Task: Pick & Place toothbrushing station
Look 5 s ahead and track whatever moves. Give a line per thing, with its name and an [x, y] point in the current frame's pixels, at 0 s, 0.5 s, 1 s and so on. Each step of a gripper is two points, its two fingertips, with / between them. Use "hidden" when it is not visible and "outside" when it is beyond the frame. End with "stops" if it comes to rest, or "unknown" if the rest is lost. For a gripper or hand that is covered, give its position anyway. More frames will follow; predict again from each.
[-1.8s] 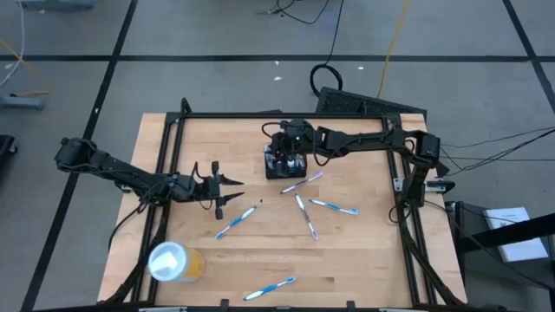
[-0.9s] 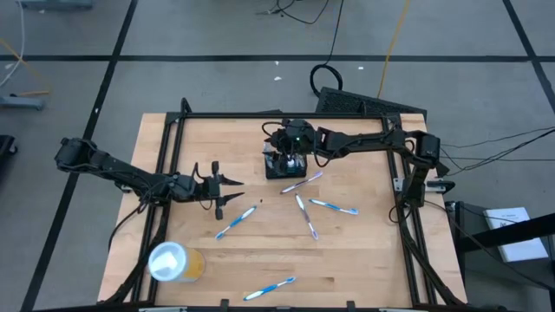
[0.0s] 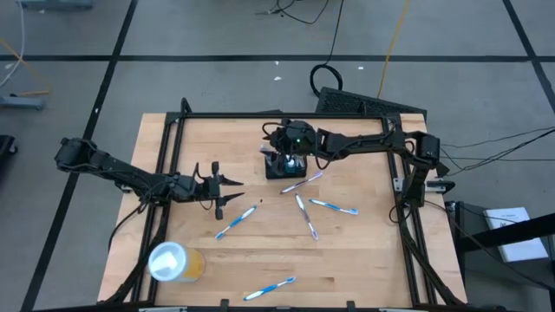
robot's left gripper: [244, 184]/[245, 193] [244, 184]/[245, 193] [244, 184]/[245, 193] [244, 184]/[245, 193] [244, 184]/[245, 193] [244, 185]/[244, 194] [239, 196]/[239, 204] [233, 223]/[234, 230] [218, 227]/[219, 234] [220, 245]/[221, 253] [221, 236]/[222, 244]
robot's right gripper: [260, 150]/[263, 139] [261, 150]/[264, 138] [261, 151]/[264, 136] [260, 150]/[263, 135] [260, 145]/[265, 129] [268, 165]/[271, 148] [285, 194]/[285, 178] [292, 205]/[292, 188] [302, 216]/[302, 199] [306, 215]/[306, 199] [307, 215]/[307, 199]

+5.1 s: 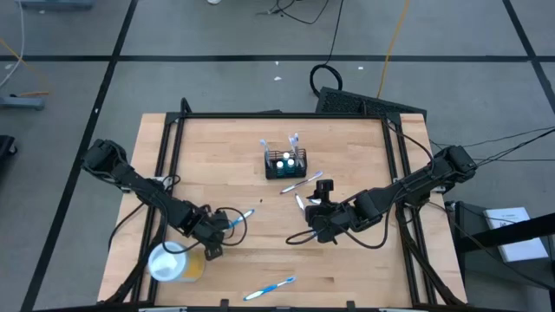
blue and white toothbrush: [234, 224] [234, 224] [233, 224] [238, 224] [248, 222] [258, 218] [268, 214] [275, 212] [276, 212] [276, 211] [276, 204]
robot's left gripper: [219, 233]/[221, 240] [214, 233]/[216, 240] [216, 233]/[218, 240] [216, 233]/[217, 234] [233, 222]/[233, 223] [246, 216]/[246, 217] [255, 213]/[255, 214] [258, 212]/[258, 213] [260, 213]/[260, 214] [262, 212]/[262, 213] [262, 205]/[262, 207]
robot's right gripper: [307, 215]/[307, 199] [308, 215]/[307, 199] [308, 215]/[308, 198] [308, 215]/[308, 198] [307, 215]/[307, 199] [294, 221]/[294, 205] [291, 216]/[291, 201] [291, 218]/[291, 203] [290, 213]/[291, 203] [291, 211]/[291, 207] [290, 207]/[290, 206]

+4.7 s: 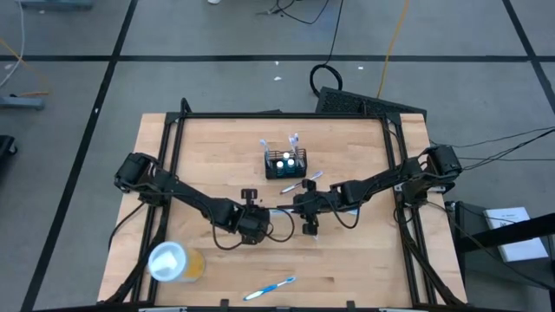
blue and white toothbrush: [277, 211] [275, 199] [273, 187] [278, 181] [277, 177] [271, 176] [273, 175] [276, 171] [281, 166] [273, 158] [267, 154]
robot's left gripper: [262, 212]/[262, 213] [260, 193]/[261, 201] [251, 182]/[254, 191] [255, 179]/[258, 187] [263, 167]/[263, 176] [271, 165]/[271, 174] [273, 170]/[273, 170] [283, 164]/[283, 165] [290, 161]/[290, 161] [282, 148]/[282, 148] [276, 146]/[276, 146]
robot's right gripper: [291, 209]/[291, 208] [289, 204]/[290, 203] [284, 195]/[284, 194] [291, 183]/[291, 182] [281, 179]/[281, 178] [276, 180]/[276, 179] [276, 180]/[276, 179] [276, 181]/[277, 174] [283, 190]/[286, 174] [303, 185]/[308, 169] [315, 189]/[320, 174]

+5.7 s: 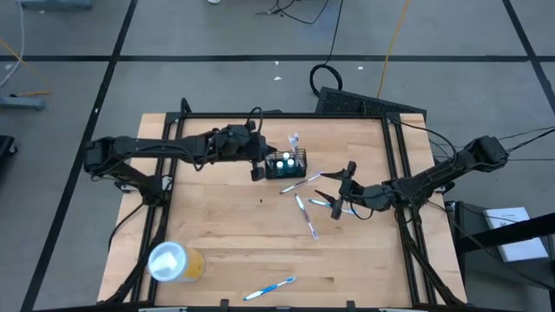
robot's left gripper: [276, 149]/[276, 149] [280, 149]/[280, 149] [279, 149]/[279, 149] [279, 146]/[281, 152] [280, 133]/[283, 145] [287, 162]/[287, 176] [290, 192]/[287, 206] [290, 193]/[288, 207] [290, 193]/[288, 207] [290, 193]/[288, 207] [282, 203]/[278, 216]
robot's right gripper: [315, 190]/[320, 175] [315, 190]/[320, 175] [315, 190]/[320, 175] [315, 190]/[320, 175] [315, 190]/[320, 175] [329, 200]/[334, 187] [353, 220]/[356, 210] [353, 214]/[356, 204] [350, 216]/[352, 209] [350, 215]/[350, 214] [346, 218]/[346, 217]

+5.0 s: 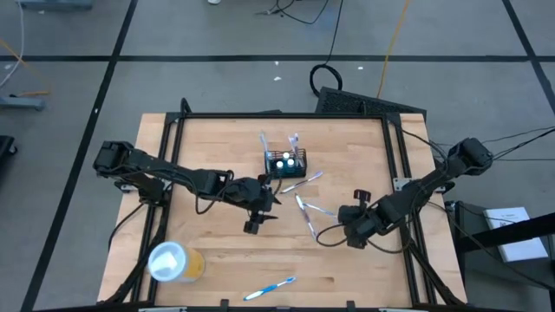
blue and white toothbrush: [327, 212] [309, 220] [297, 217] [293, 219] [293, 219] [294, 216] [295, 210] [295, 202] [296, 193] [280, 193] [277, 195]
robot's left gripper: [282, 203]/[278, 216] [275, 211]/[272, 225] [274, 213]/[271, 226] [276, 212]/[273, 225] [278, 209]/[277, 221] [277, 214]/[277, 215] [279, 205]/[279, 206] [281, 196]/[281, 197] [276, 192]/[276, 194] [263, 197]/[263, 198] [267, 200]/[267, 202]
robot's right gripper: [346, 218]/[346, 217] [327, 228]/[327, 227] [317, 220]/[317, 219] [313, 222]/[313, 221] [313, 222]/[313, 221] [312, 222]/[312, 222] [310, 214]/[310, 211] [326, 216]/[326, 215] [309, 216]/[309, 215] [311, 208]/[311, 198] [296, 199]/[295, 187]

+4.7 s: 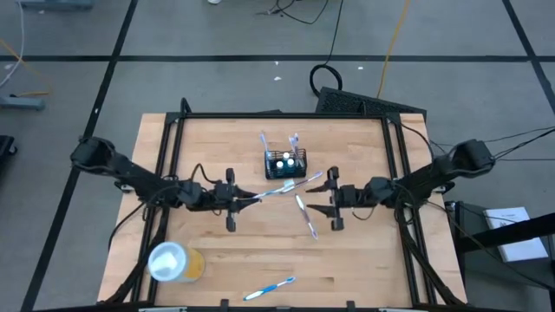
blue and white toothbrush: [274, 192] [279, 197] [280, 197] [281, 194] [279, 184] [275, 159] [274, 149] [274, 149] [275, 150] [274, 153] [273, 155]
robot's left gripper: [260, 197]/[260, 199] [270, 201]/[270, 203] [271, 201]/[271, 203] [271, 201]/[271, 203] [262, 196]/[263, 205] [252, 201]/[252, 208] stops
robot's right gripper: [307, 205]/[306, 192] [291, 198]/[290, 186] [292, 195]/[291, 185] [292, 192]/[292, 191] [279, 189]/[279, 188] [264, 160]/[264, 159] [265, 138]/[265, 137] [269, 141]/[269, 140] [270, 143]/[270, 142] [273, 144]/[273, 144] [270, 149]/[271, 148]

